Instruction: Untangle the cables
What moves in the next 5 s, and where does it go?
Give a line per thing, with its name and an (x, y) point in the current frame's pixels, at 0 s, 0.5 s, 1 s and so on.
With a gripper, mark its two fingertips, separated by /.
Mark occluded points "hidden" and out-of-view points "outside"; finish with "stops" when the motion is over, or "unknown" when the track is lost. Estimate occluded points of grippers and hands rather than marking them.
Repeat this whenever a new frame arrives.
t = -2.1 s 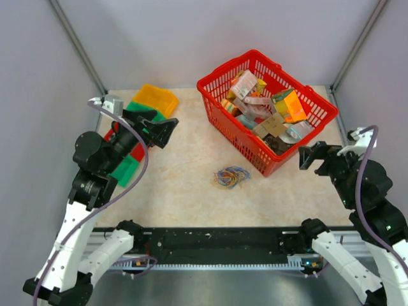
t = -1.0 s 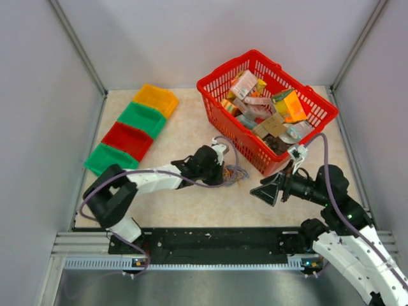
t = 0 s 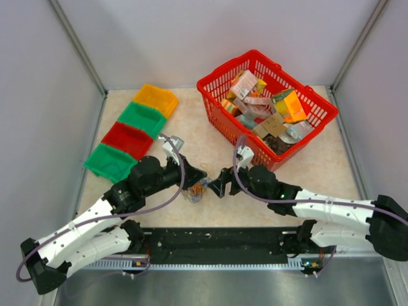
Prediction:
yellow cable: (199, 184) (189, 155) (173, 123) (188, 161) (190, 173) (189, 170) (187, 169) (186, 168) (184, 163) hidden hidden
blue cable: (196, 191) (203, 196) (217, 196) (224, 198) (231, 196) stops
blue cable: (196, 192) (202, 200) (215, 203) (221, 204) (224, 203) stops
blue cable: (193, 194) (195, 204) (206, 209) (209, 207) stops
yellow cable: (196, 190) (204, 200) (211, 205) (216, 205) stops
orange cable: (196, 190) (207, 200) (218, 206) (225, 210) stops
dark purple cable: (196, 192) (206, 202) (223, 209) (237, 216) (242, 217) stops
robot's left gripper: (206, 174)/(206, 174) (206, 146)/(206, 146) (146, 101)/(146, 101) (190, 141)/(190, 141) (188, 159)/(195, 160) (182, 161)/(202, 166) (193, 161)/(210, 170) (194, 165)/(202, 170) (192, 158)/(192, 158) (173, 125)/(173, 125) (156, 72)/(156, 72)
robot's right gripper: (208, 184)/(222, 176) (209, 179)/(211, 179) (227, 184)/(232, 183) (236, 180)/(241, 178) (242, 182)/(248, 180) stops

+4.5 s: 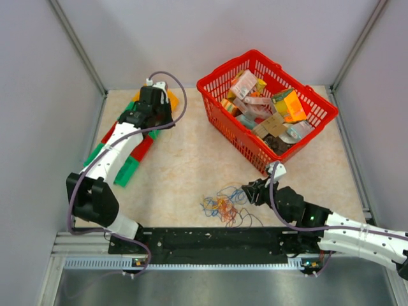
robot's left gripper: (173, 123)/(173, 123) (156, 70)/(156, 70) (157, 74)/(157, 74) (145, 70)/(145, 70) (155, 86)/(155, 86) (157, 86)/(157, 86) (156, 77)/(156, 77) (160, 102)/(160, 102) (147, 102)/(156, 96) (153, 109)/(163, 99) (195, 175)/(205, 176)
robot's right gripper: (242, 186)/(248, 183) (242, 186)/(248, 183) (241, 187)/(247, 184) (240, 188)/(246, 185) (240, 188)/(246, 185) (240, 187)/(246, 184) (240, 189)/(246, 187) (240, 189)/(246, 186) (240, 187)/(246, 185) (239, 192)/(245, 189) (229, 197)/(237, 192)

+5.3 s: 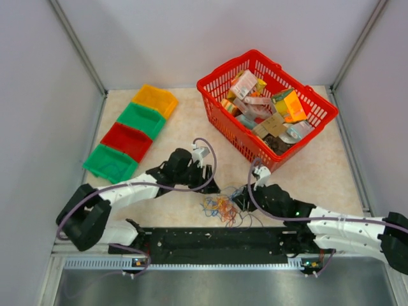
blue cable: (231, 196) (233, 196) (222, 185) (206, 171) (184, 172) (184, 166) (186, 159) (168, 150) (151, 147) (74, 129) (148, 145)
blue cable: (224, 203) (224, 203) (221, 196) (221, 190) (204, 193) (202, 190) (219, 181) (216, 167) (206, 167) (223, 202) (226, 205)
blue cable: (210, 207) (210, 207) (209, 207) (206, 208) (201, 209) (199, 209) (198, 209) (198, 209) (198, 209) (196, 211) (195, 212)
yellow cable: (217, 204) (217, 204) (216, 201) (214, 193) (196, 201) (199, 195) (216, 187) (228, 186) (226, 185) (181, 214) (176, 217)
orange cable: (227, 210) (227, 210) (225, 209) (228, 197) (217, 195) (216, 193) (227, 194) (237, 195) (239, 198) stops
dark purple cable: (242, 217) (242, 217) (242, 217) (240, 214) (228, 213) (228, 212) (229, 211) (233, 209) stops
robot's left gripper: (211, 189)/(220, 191) (230, 193)/(232, 194) (226, 174)/(226, 174) (191, 140)/(191, 140) (165, 126)/(165, 126) (171, 124)/(171, 124) (130, 115)/(130, 115) (100, 113)/(100, 113) (67, 101)/(67, 101) (40, 90)/(40, 90) (140, 101)/(140, 101)
robot's right gripper: (232, 198)/(239, 194) (239, 198)/(245, 195) (222, 206)/(232, 199) (239, 189)/(240, 189) (233, 196)/(243, 192) (186, 191)/(201, 180) (219, 185)/(219, 185) (230, 177)/(231, 177) (237, 182)/(240, 182) (242, 185)/(242, 185) (239, 185)/(239, 185)

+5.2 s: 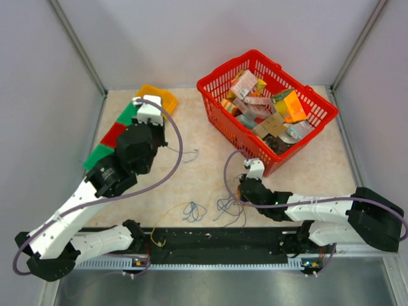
blue cable: (177, 152) (200, 176) (201, 180) (198, 183) (198, 183) (198, 183) (197, 182) (196, 177) stops
robot's left gripper: (159, 119)/(159, 119) (190, 157)/(190, 157) (215, 176)/(218, 177) (213, 175)/(222, 178) (198, 178)/(215, 182) (193, 181)/(212, 182) (203, 179)/(203, 179) (182, 163)/(182, 163) (172, 172)/(193, 168) (170, 182)/(188, 179) (183, 176)/(183, 176)

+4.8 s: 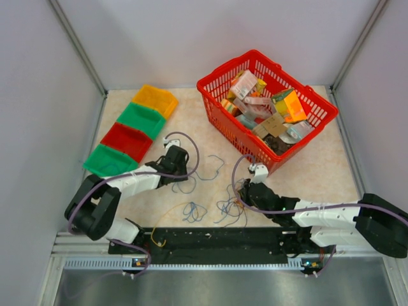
blue cable: (196, 176) (196, 173) (167, 161) (132, 150) hidden (110, 167) stops
robot's left gripper: (178, 177)/(185, 176) (175, 173)/(175, 173) (144, 147)/(144, 147) (96, 138)/(96, 138) (91, 147)/(91, 147) (96, 168)/(96, 168) (115, 158)/(130, 143) (188, 186)/(199, 185) (222, 190)/(227, 194) (215, 183)/(224, 191) (225, 185)/(225, 185)
robot's right gripper: (238, 191)/(239, 190) (238, 191)/(238, 190) (237, 190)/(238, 190) (237, 191)/(238, 190) (238, 191)/(238, 191) (238, 191)/(238, 191) (236, 192)/(238, 192) (228, 188)/(229, 187) (230, 188)/(230, 188) stops

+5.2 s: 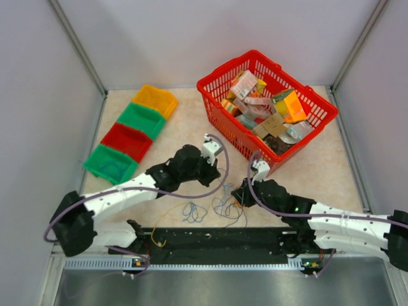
blue cable: (222, 196) (216, 162) hidden hidden hidden hidden (112, 168) (112, 168) (112, 168) hidden hidden
blue cable: (194, 212) (194, 212) (194, 212) (194, 212) (194, 212) (194, 212) (194, 212) (193, 213) (190, 209) (171, 177) (153, 144)
orange cable: (238, 202) (242, 200) (242, 200) (242, 199) (242, 199) (243, 201) (244, 203) (244, 203) hidden hidden (249, 203)
robot's left gripper: (220, 175)/(220, 175) (210, 144)/(210, 144) (126, 137)/(126, 137) (95, 156)/(95, 156) (94, 169)/(107, 150) (177, 179)/(185, 178) (186, 209)/(195, 209) (178, 208)/(195, 208) (183, 212)/(189, 212) (182, 181)/(182, 181) (143, 137)/(143, 137)
robot's right gripper: (232, 191)/(235, 190) (233, 194)/(237, 193) (238, 192)/(243, 191) (238, 190)/(242, 189) (239, 189)/(243, 188) (219, 203)/(228, 195) (212, 203)/(222, 195) (214, 205)/(224, 198) (220, 203)/(230, 197) (234, 198)/(235, 198) (245, 192)/(245, 192)

